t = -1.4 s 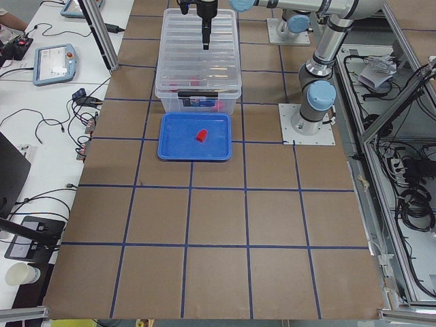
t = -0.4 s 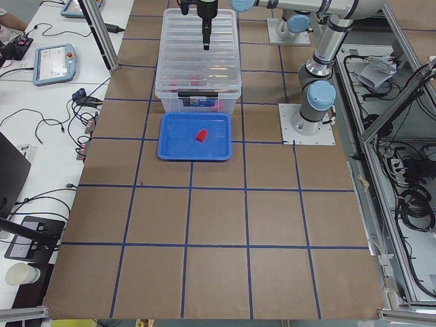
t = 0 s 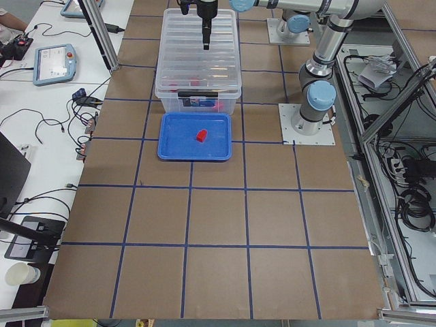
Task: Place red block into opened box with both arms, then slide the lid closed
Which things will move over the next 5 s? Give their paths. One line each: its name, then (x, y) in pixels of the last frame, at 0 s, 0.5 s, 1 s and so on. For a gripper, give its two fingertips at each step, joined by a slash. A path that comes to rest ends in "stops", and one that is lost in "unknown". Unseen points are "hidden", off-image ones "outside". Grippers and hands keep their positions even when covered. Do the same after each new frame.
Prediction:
red block: (202, 136) (202, 136) (202, 136) (202, 136) (202, 136) (202, 136) (202, 136) (202, 136) (198, 130) (192, 120) (186, 110)
clear plastic lid: (199, 49) (199, 49) (199, 49) (199, 49) (199, 49) (199, 49) (199, 49) (199, 48) (199, 43) (199, 36) (200, 29)
robot's left gripper: (206, 50)/(207, 37) (206, 50)/(207, 37) (204, 54)/(204, 40) (198, 85)/(194, 70) (197, 109)/(190, 95) (199, 125)/(191, 111) (203, 132)/(194, 119) (206, 139)/(196, 126) (207, 141)/(199, 130) (202, 137)/(198, 133) (192, 120)/(189, 115)
robot's right gripper: outside outside (201, 8)/outside (198, 10)/(200, 2) (198, 12)/(201, 4) (199, 13)/(202, 5) (199, 14)/(202, 7) (198, 13)/(201, 5) (197, 9)/(200, 1) (197, 4)/outside (198, 1)/outside

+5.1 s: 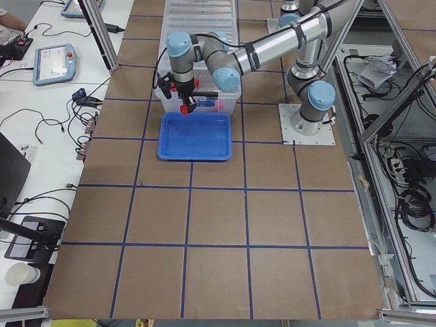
red block: (185, 109) (192, 99) (199, 90) (204, 83) (203, 86) (202, 89) hidden hidden hidden hidden hidden
clear plastic lid: (200, 29) (200, 25) (200, 22) stops
robot's left gripper: (191, 116)/(188, 111) (194, 82)/(193, 76) (202, 80)/(202, 75) (205, 88)/(205, 83) (205, 91)/(205, 86) (202, 93)/(202, 88) (202, 95)/(202, 90) (200, 96)/(200, 89) (192, 85)/(193, 71) (196, 61)/(196, 47) (200, 51)/(201, 36)
robot's right gripper: (198, 0)/outside outside outside outside stops

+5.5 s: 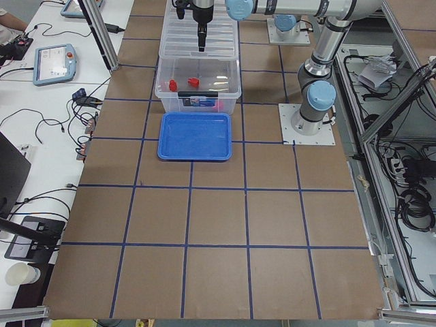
clear plastic lid: (200, 20) (200, 21) (200, 22) (200, 24) (200, 31) (199, 39) (199, 45) (199, 48) stops
robot's right gripper: outside outside outside outside outside (198, 4)/outside (198, 8)/outside (197, 10)/(201, 1) (196, 7)/outside outside outside

